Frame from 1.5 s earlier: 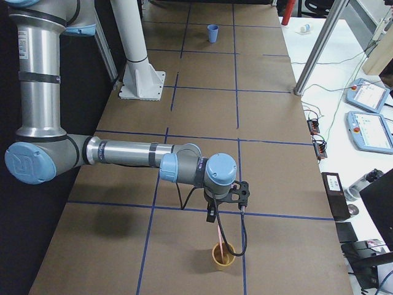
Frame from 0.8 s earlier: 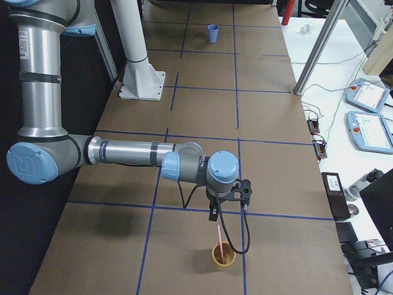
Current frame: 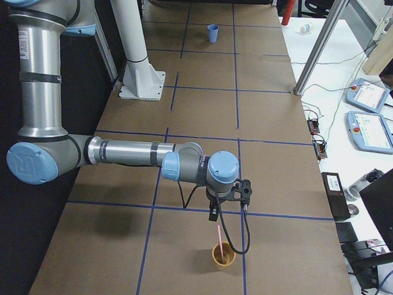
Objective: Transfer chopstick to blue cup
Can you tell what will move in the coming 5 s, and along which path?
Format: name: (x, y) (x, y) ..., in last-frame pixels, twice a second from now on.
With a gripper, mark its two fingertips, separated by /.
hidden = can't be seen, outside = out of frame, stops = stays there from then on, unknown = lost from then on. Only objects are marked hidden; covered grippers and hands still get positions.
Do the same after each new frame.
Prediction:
blue cup: (212, 33) (212, 33) (212, 33) (212, 33) (212, 33) (212, 33) (214, 34) (216, 37) (220, 41) (219, 51) (216, 66)
robot's left gripper: outside outside (218, 4)/(218, 9) (215, 14)/(214, 20) (213, 20)/(213, 26) (212, 24)/(212, 30) (213, 28)/(213, 30) (214, 28)/(214, 29) (219, 29)/(219, 29) (218, 53)/(218, 53) (216, 70)/(216, 71)
robot's right gripper: (216, 192)/(213, 215) (216, 192)/(213, 214) (218, 191)/(215, 214) (219, 190)/(216, 213) (219, 190)/(216, 213) (219, 190)/(216, 213) (220, 190)/(217, 212) (220, 189)/(218, 212) (223, 187)/(221, 210) (226, 184)/(225, 207) (226, 185)/(224, 208)

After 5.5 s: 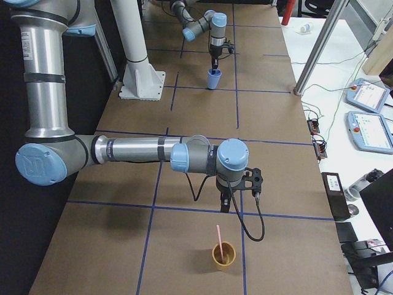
robot's left gripper: (213, 73)/(213, 74) (212, 72)/(213, 76) (220, 58)/(222, 64) (225, 38)/(226, 44) (225, 36)/(226, 42) stops
robot's right gripper: (226, 184)/(224, 207) (226, 184)/(224, 207) (223, 186)/(221, 209) (224, 197)/(220, 221) (225, 208)/(220, 233) (235, 220)/(228, 244) (226, 227)/(218, 252) (216, 233)/(207, 256) (214, 238)/(210, 251) (214, 244)/(213, 247) (211, 238)/(210, 240)

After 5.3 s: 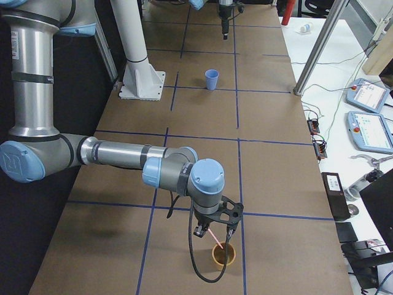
pink chopstick: (215, 238) (231, 195) (247, 152) (247, 117) (231, 91) (214, 65) (211, 66) (208, 68) (206, 68) stops
robot's left gripper: (224, 34)/(225, 40) (224, 34)/(225, 39) (226, 25)/(226, 30) (230, 12)/(228, 18) (231, 2)/(229, 8) stops
robot's right gripper: (206, 227)/(205, 229) (202, 209)/(201, 211) (239, 148)/(238, 150) (245, 93)/(245, 94) (226, 68)/(226, 69) (208, 56)/(208, 57) (204, 52)/(203, 53) (202, 57)/(202, 58) (205, 59)/(203, 64) (213, 54)/(210, 64) (228, 62)/(224, 74)

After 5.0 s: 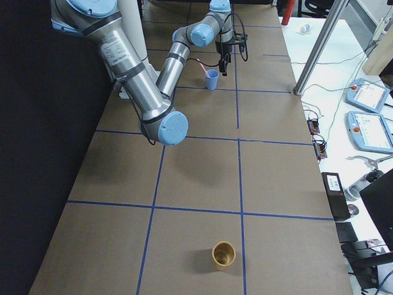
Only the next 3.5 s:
robot's left gripper: outside/(227, 6) outside/(225, 0) outside stops
robot's right gripper: (229, 64)/(225, 76) (238, 96)/(238, 111) (240, 133)/(240, 150) (239, 160)/(240, 181) (221, 182)/(221, 204) (215, 188)/(214, 210) stops

